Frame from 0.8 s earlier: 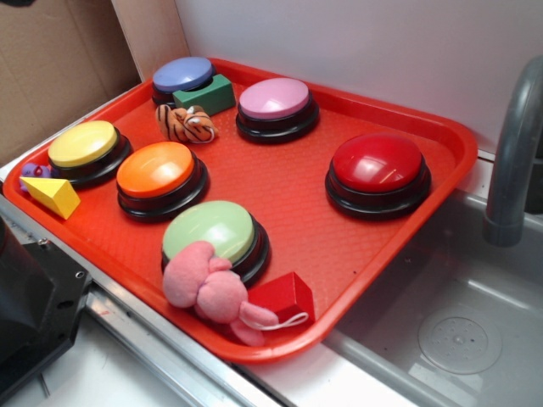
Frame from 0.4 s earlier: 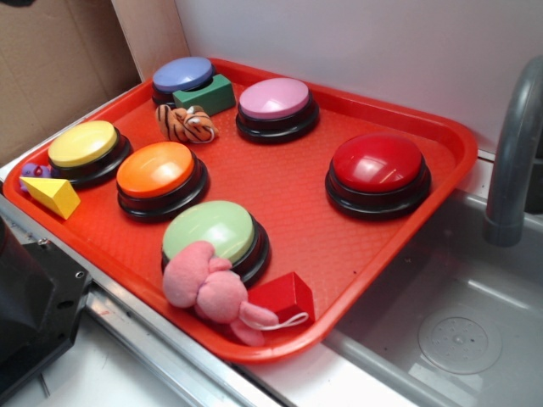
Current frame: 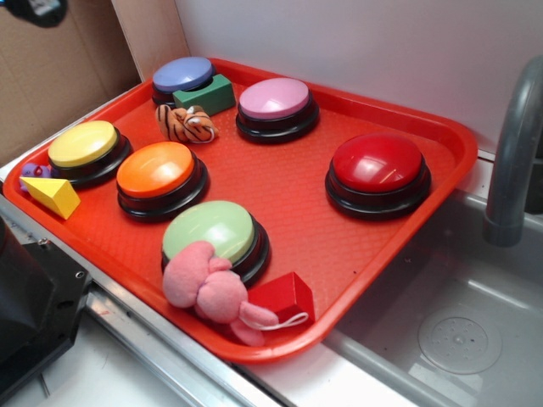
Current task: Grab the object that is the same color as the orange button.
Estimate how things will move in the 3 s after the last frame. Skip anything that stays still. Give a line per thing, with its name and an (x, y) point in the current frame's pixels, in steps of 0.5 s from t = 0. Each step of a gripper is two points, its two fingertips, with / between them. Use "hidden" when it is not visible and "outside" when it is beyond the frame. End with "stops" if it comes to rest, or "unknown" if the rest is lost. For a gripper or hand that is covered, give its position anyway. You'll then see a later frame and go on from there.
orange striped tiger plush: (186, 125) (186, 125) (186, 125) (186, 125) (187, 119) (178, 90) (173, 73)
robot's right gripper: (17, 2)/(58, 18) (81, 39)/(122, 56) (133, 87)/(170, 106) (164, 113)/(198, 135) (173, 120)/(197, 135) (166, 116)/(186, 126) (155, 57)/(178, 64)

